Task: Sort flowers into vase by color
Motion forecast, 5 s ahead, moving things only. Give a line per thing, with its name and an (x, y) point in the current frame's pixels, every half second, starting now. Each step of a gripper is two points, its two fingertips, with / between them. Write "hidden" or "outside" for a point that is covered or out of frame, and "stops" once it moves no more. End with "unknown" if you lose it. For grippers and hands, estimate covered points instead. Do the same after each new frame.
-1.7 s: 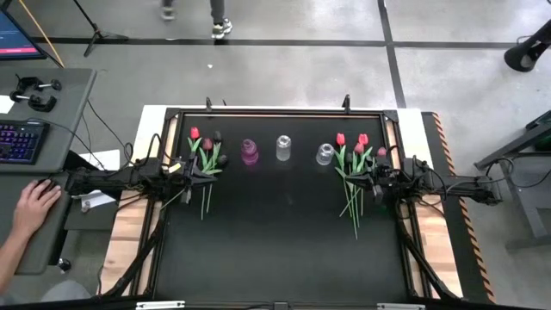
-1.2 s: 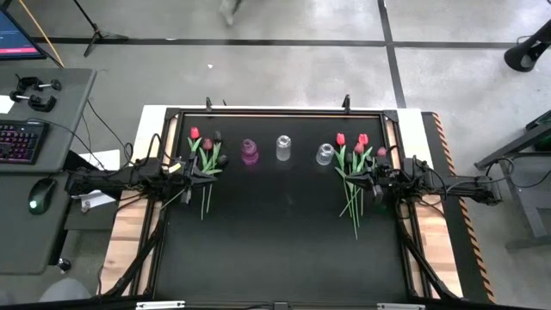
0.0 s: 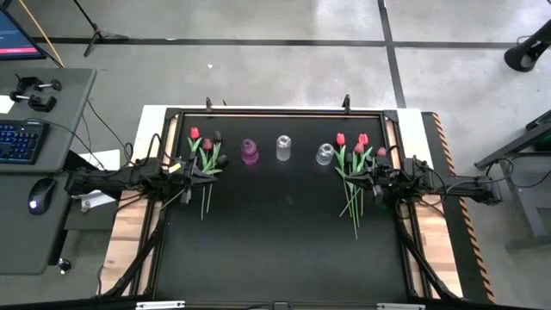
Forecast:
left gripper: (217, 178)/(217, 180) (217, 178)/(217, 180) (217, 178)/(217, 180) (217, 178)/(217, 180) (217, 178)/(217, 180) (217, 178)/(217, 180) (217, 176)/(217, 178) (217, 171)/(217, 175) (219, 158)/(221, 166) (220, 150)/(222, 163) (212, 159)/(213, 177)

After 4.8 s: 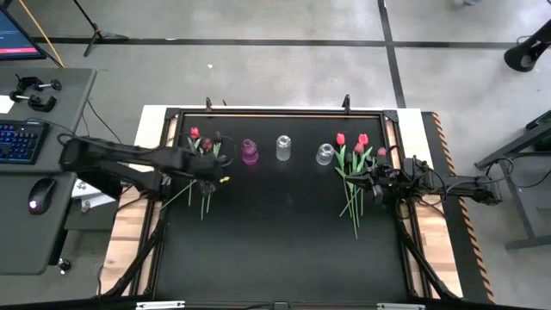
black tulip: (200, 177) (200, 177) (200, 177) (201, 174) (206, 164) (217, 143) (229, 131) (229, 125) (230, 119) (230, 130) (232, 142)
left gripper: (215, 158)/(216, 176) (207, 162)/(208, 179) (202, 165)/(205, 178) (202, 169)/(204, 176) (207, 162)/(208, 165) (219, 140)/(220, 144) (232, 129)/(232, 132) (233, 124)/(234, 127) (235, 120)/(236, 122) (239, 129)/(240, 131) (242, 138)/(243, 141)

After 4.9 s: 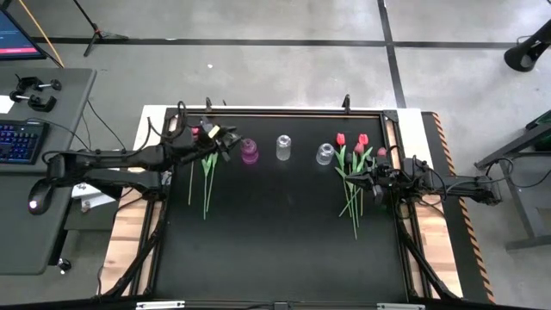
black tulip: (231, 139) (235, 151) (238, 158) (237, 145) (236, 140) (239, 145) (239, 145) (239, 145) (239, 145) (243, 143) (244, 143)
left gripper: (242, 136)/(243, 139) (243, 148)/(243, 150) (242, 153)/(243, 157) (235, 134)/(240, 145) (230, 127)/(238, 142) (223, 136)/(228, 151) (208, 155)/(211, 169) (213, 157)/(215, 172) (214, 160)/(215, 174) (213, 164)/(215, 172) (211, 163)/(214, 168)

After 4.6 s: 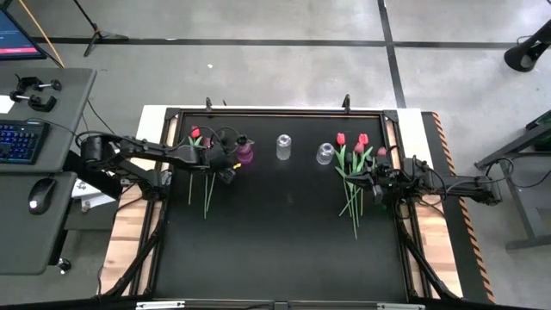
black tulip: (214, 164) (213, 162) (212, 160) (211, 135) (218, 112) (208, 105) (214, 95) (231, 94) (233, 98) (241, 108) (246, 121)
left gripper: (213, 165)/(215, 171) (211, 163)/(213, 167) (210, 161)/(211, 164) (208, 140)/(209, 142) (217, 118)/(218, 121) (209, 113)/(211, 116) (217, 104)/(219, 106) (233, 102)/(234, 105) (235, 106)/(236, 108) (239, 112)/(241, 116) (238, 112)/(246, 121)

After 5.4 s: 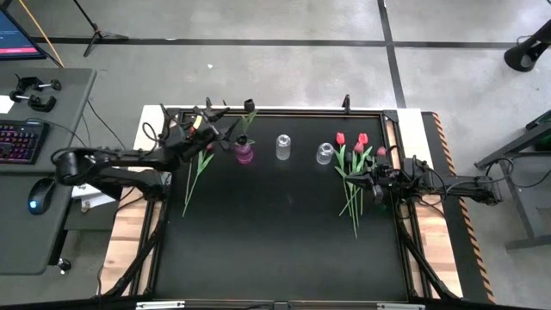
left gripper: (230, 108)/(240, 119) (220, 118)/(226, 129) (226, 154)/(226, 168) (238, 192)/(234, 206) (247, 200)/(242, 215) (256, 209)/(250, 224) (264, 217)/(258, 232) (257, 222)/(250, 238) (257, 224)/(250, 239) (256, 226)/(248, 241) (256, 228)/(246, 244)
right gripper: (345, 177)/(345, 179) (345, 177)/(345, 179) (345, 177)/(345, 179) (345, 177)/(345, 179) (345, 174)/(345, 176) (345, 171)/(345, 173) (345, 167)/(345, 170) (347, 179)/(347, 182) (314, 176)/(314, 179) (335, 175)/(336, 184) (346, 177)/(348, 187)

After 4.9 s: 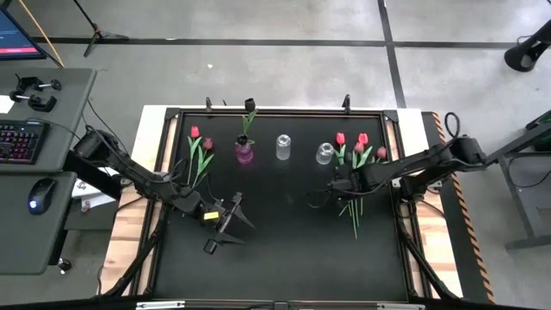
black tulip: (351, 187) (351, 187) (351, 187) (351, 187) (351, 187) (353, 184) (354, 181) (338, 168) (302, 151) (280, 141) (268, 130)
left gripper: (256, 228)/(246, 244) (256, 228)/(246, 244) (256, 227)/(248, 242) (257, 226)/(249, 242) (257, 226)/(249, 242) (257, 226)/(249, 242) (257, 226)/(249, 242) (251, 231)/(242, 246) (241, 243)/(229, 258) stops
right gripper: (345, 178)/(347, 188) (350, 174)/(351, 184) (349, 175)/(351, 185) (349, 176)/(351, 185) (349, 178)/(351, 184) (350, 178)/(352, 182) (352, 177)/(353, 180) (337, 167)/(337, 170) (303, 157)/(303, 159) (278, 149)/(277, 152) (265, 138)/(264, 140)

